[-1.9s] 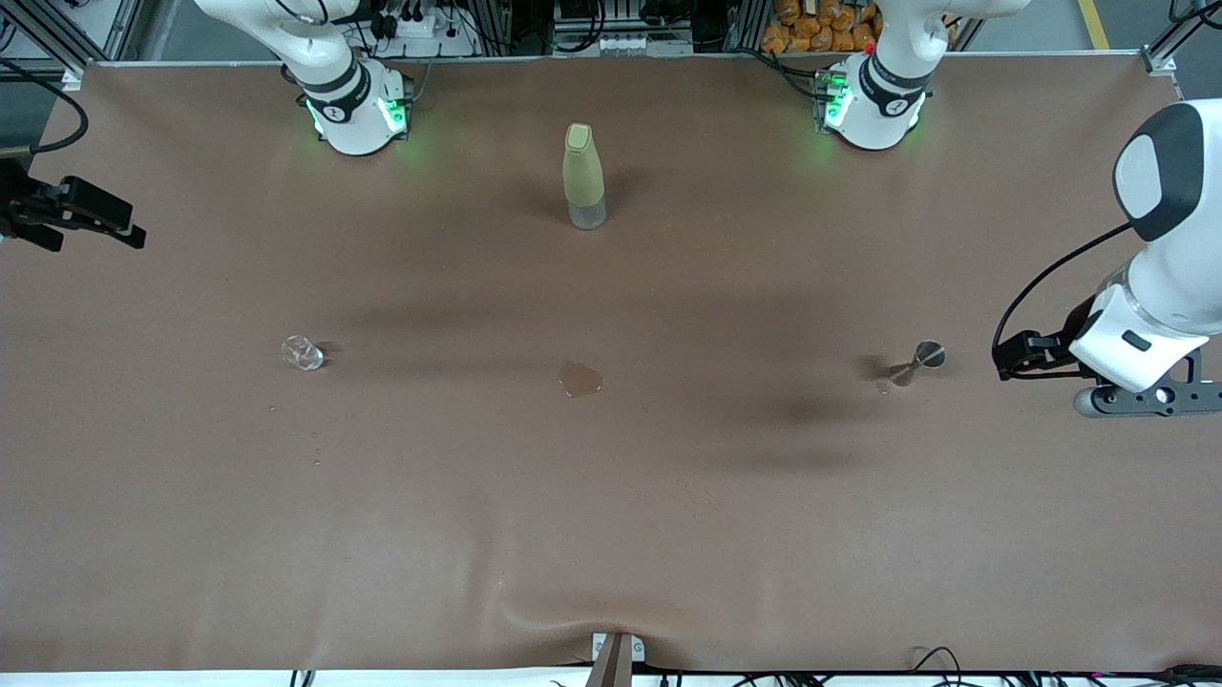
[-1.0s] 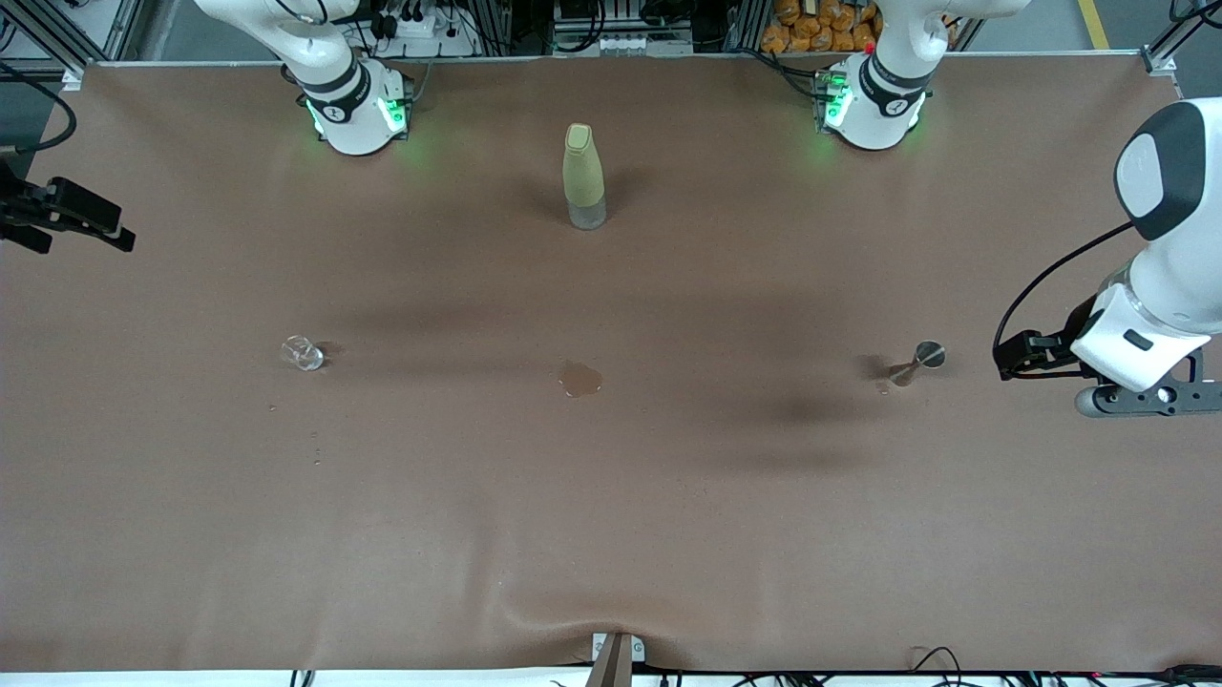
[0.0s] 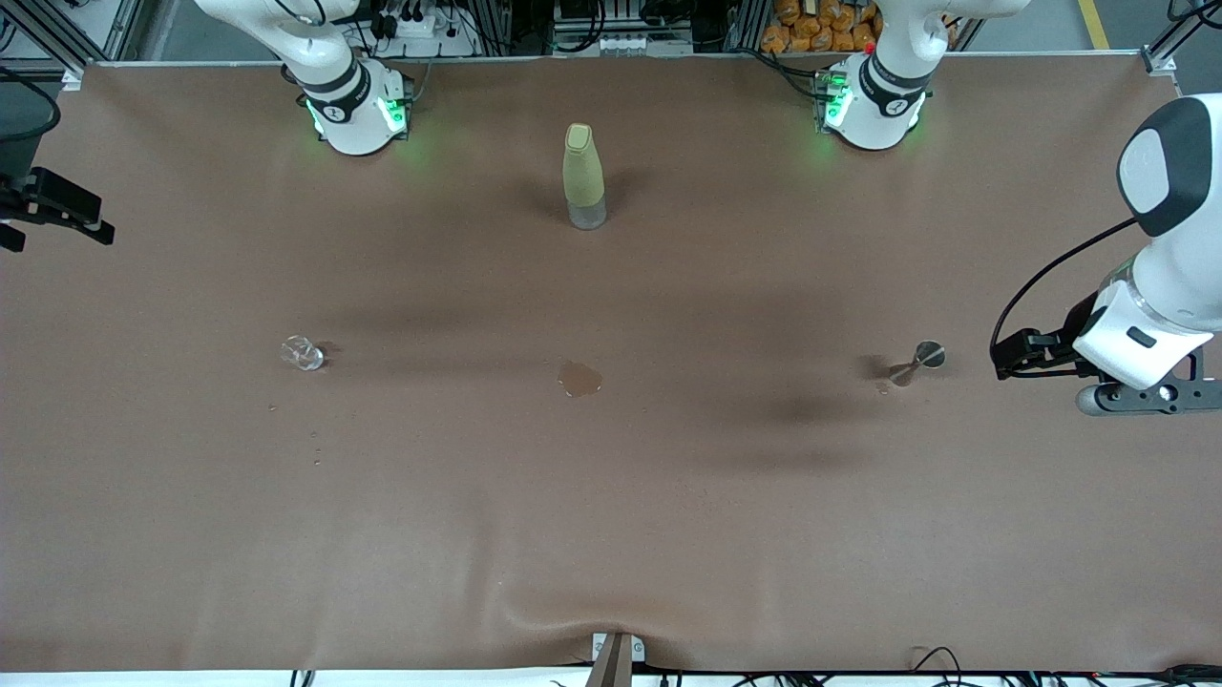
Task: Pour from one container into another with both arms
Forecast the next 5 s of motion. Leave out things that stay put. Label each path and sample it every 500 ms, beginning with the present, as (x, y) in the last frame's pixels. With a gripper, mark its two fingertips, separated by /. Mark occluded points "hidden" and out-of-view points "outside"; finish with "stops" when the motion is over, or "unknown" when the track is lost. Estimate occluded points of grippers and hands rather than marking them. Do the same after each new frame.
left gripper: (111, 235)/(23, 242) (114, 244)/(27, 252) (113, 246)/(25, 252) (114, 246)/(25, 252) (130, 271)/(44, 277) (165, 298)/(86, 310) (181, 315)/(117, 348) (174, 315)/(130, 367) (184, 318)/(156, 377) (229, 332)/(213, 391) (250, 334)/(236, 392)
right gripper: (999, 372)/(1081, 376) (999, 372)/(1081, 376) (999, 372)/(1081, 376) (991, 371)/(1073, 374) (997, 364)/(1079, 371) (1018, 356)/(1091, 375) (1050, 342)/(1112, 383) (1030, 343)/(1067, 395) (1001, 347)/(1014, 407) (965, 349)/(973, 407) (939, 345)/(944, 400)

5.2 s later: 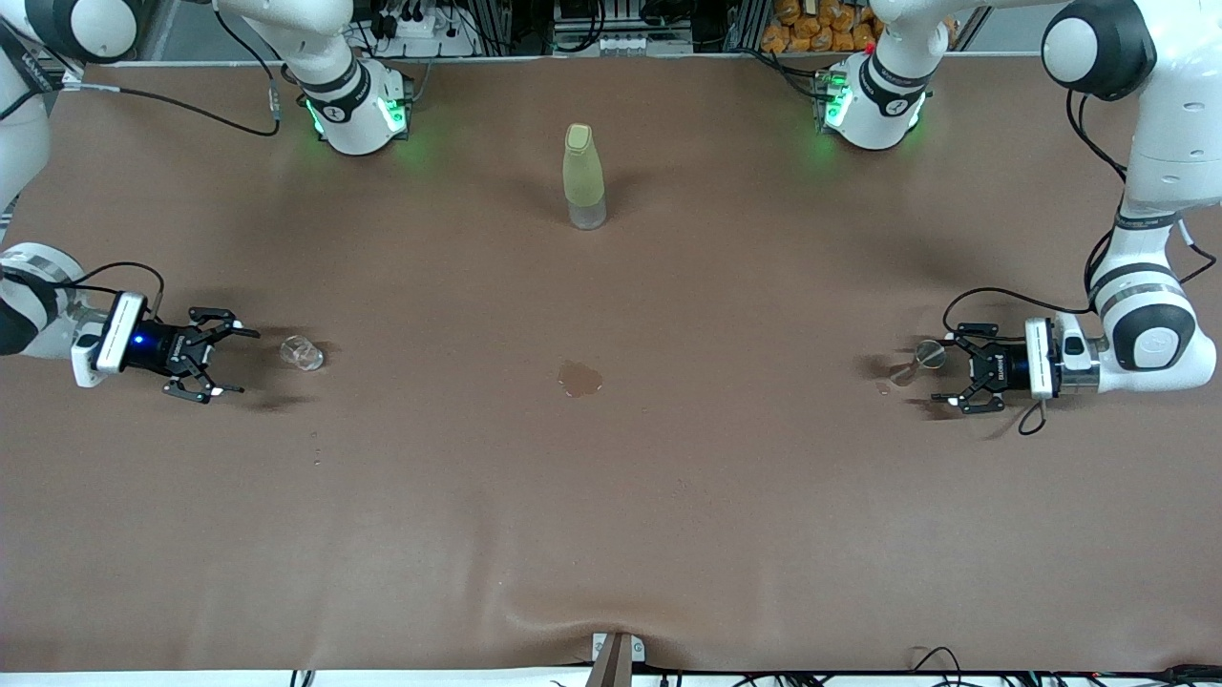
small clear glass: (302, 353) (302, 353) (302, 353) (302, 353) (302, 354) (302, 359) (325, 372) (356, 390) (396, 409) (426, 415) (453, 410)
metal jigger: (918, 363) (918, 363) (918, 363) (918, 365) (918, 369) (915, 371) (874, 381) (822, 390) (748, 395) (685, 394) (632, 384)
left gripper: (258, 334)/(244, 391) (278, 330)/(265, 383) (292, 330)/(279, 382) (298, 334)/(287, 384) (304, 339)/(293, 384) (308, 345)/(298, 376) (331, 358)/(323, 389) (360, 375)/(354, 405) (396, 392)/(391, 426) (423, 396)/(420, 434) (451, 389)/(448, 432)
right gripper: (928, 343)/(932, 397) (912, 346)/(914, 393) (909, 353)/(909, 387) (907, 359)/(909, 384) (907, 363)/(907, 380) (905, 367)/(907, 383) (863, 379)/(863, 394) (809, 389)/(809, 405) (737, 397)/(737, 412) (673, 397)/(673, 412) (624, 389)/(622, 404)

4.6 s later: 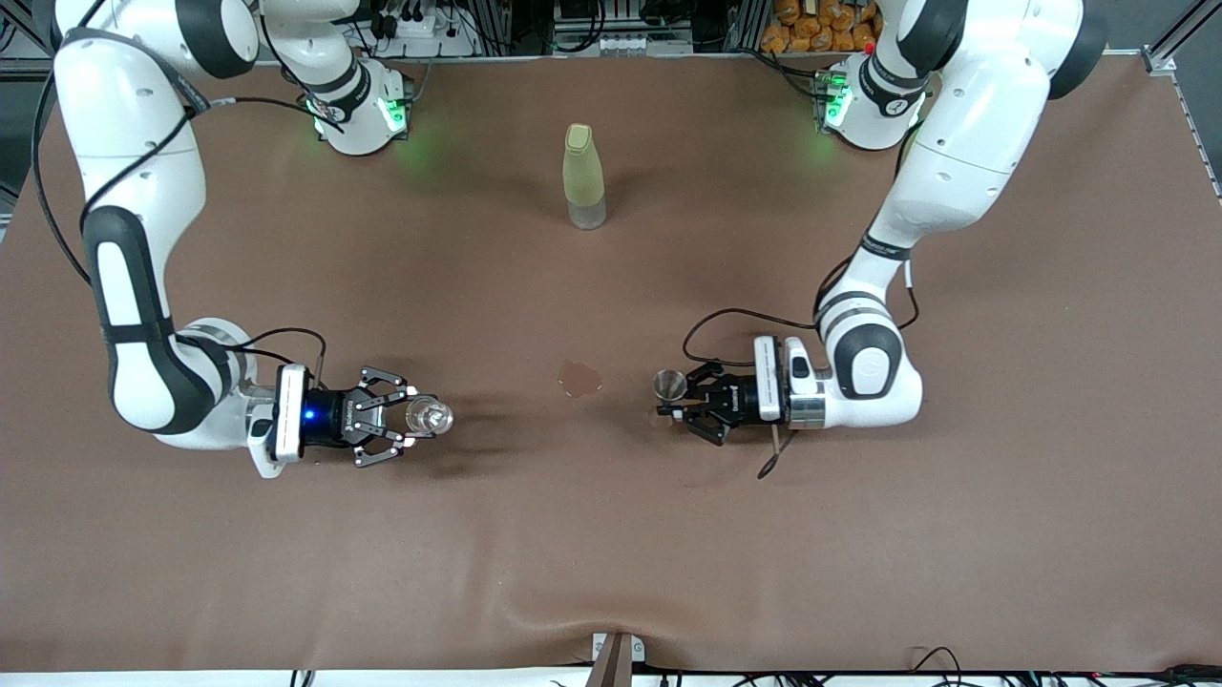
small clear glass: (431, 416) (463, 405) (506, 371) (544, 341) (552, 323) (554, 329) (556, 335) (557, 341) stops
metal jigger: (668, 393) (622, 381) (596, 377) (573, 374) stops
left gripper: (428, 397)/(426, 435) (461, 384)/(457, 428) (505, 350)/(501, 393) (543, 320)/(540, 362) (550, 302)/(550, 344) (554, 309)/(551, 350) (559, 317)/(551, 356) (563, 324)/(552, 362) stops
right gripper: (657, 397)/(657, 412) (614, 387)/(612, 402) (590, 382)/(589, 397) (567, 378)/(567, 393) (558, 380)/(558, 395) stops

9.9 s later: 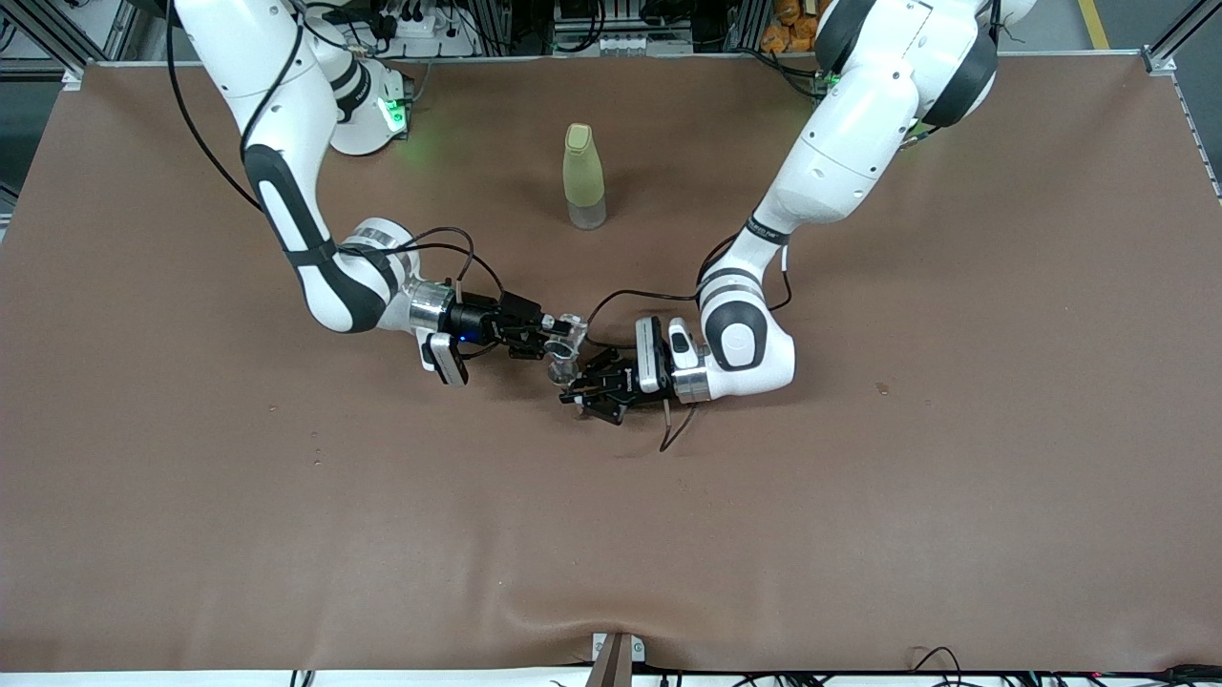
small clear glass: (565, 338) (566, 339) (567, 340) (567, 341) (565, 343) (563, 343) (564, 343) (565, 342) (510, 356) (420, 362) (335, 362)
metal jigger: (565, 380) (565, 381) (565, 382) (565, 382) (565, 382) (565, 382) (565, 382) (569, 387) (585, 404) (643, 421) (711, 434)
left gripper: (571, 328)/(563, 347) (571, 329)/(564, 347) (571, 331)/(565, 347) (570, 334)/(565, 347) (567, 338)/(563, 347) (565, 341)/(561, 346) (566, 342)/(562, 347) (568, 337)/(563, 350) (516, 347)/(509, 367) (427, 349)/(417, 375) (342, 347)/(331, 378)
right gripper: (559, 385)/(559, 401) (559, 387)/(559, 402) (559, 387)/(559, 403) (559, 387)/(559, 403) (559, 387)/(559, 403) (559, 387)/(559, 403) (559, 387)/(559, 403) (563, 391)/(563, 406) (578, 409)/(580, 424) (634, 426)/(636, 441) (702, 437)/(704, 452)

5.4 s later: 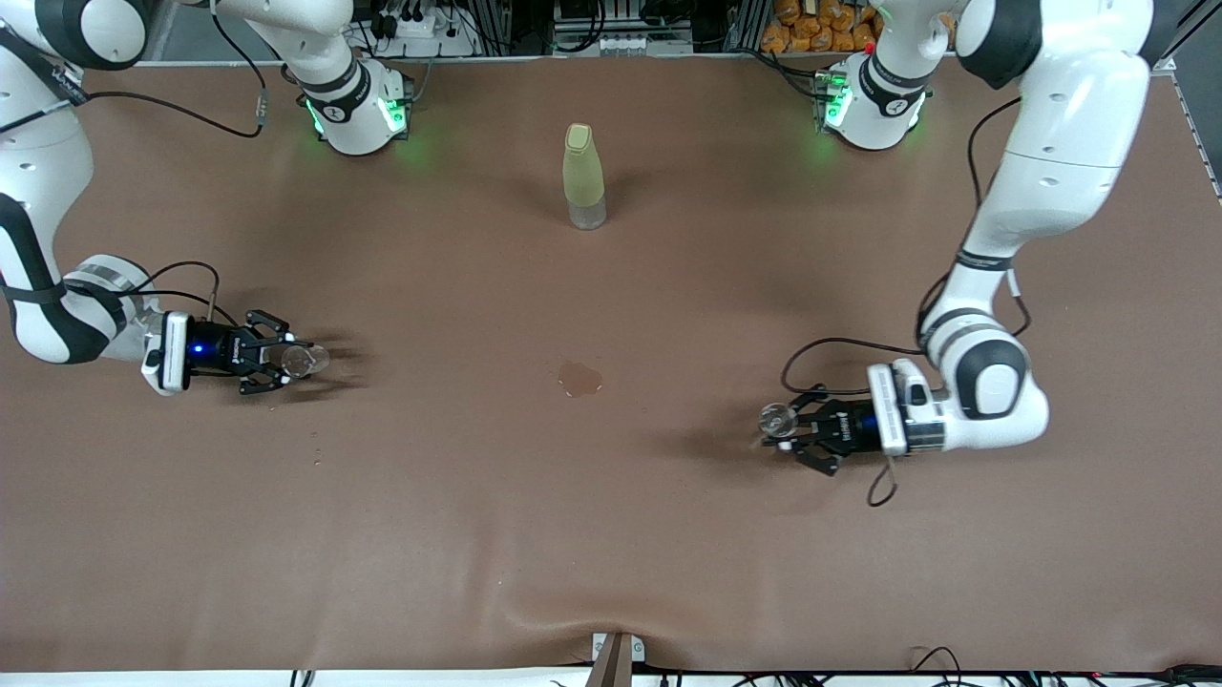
metal jigger: (771, 426) (877, 415) (898, 407) (914, 399) stops
left gripper: (313, 343)/(302, 376) (308, 342)/(300, 372) (305, 342)/(298, 372) (303, 342)/(295, 372) (302, 341)/(294, 373) (298, 338)/(290, 379) (279, 339)/(272, 389) (234, 343)/(236, 397) (212, 348)/(215, 403) (219, 344)/(207, 396) (221, 330)/(191, 378)
right gripper: (760, 427)/(762, 443) (864, 415)/(866, 430) (885, 407)/(887, 422) (901, 399)/(904, 415) (911, 395)/(915, 410) (904, 391)/(907, 406) (905, 389)/(909, 406) (903, 383)/(910, 410) (910, 374)/(921, 415) (942, 364)/(954, 418) (997, 359)/(1008, 418)

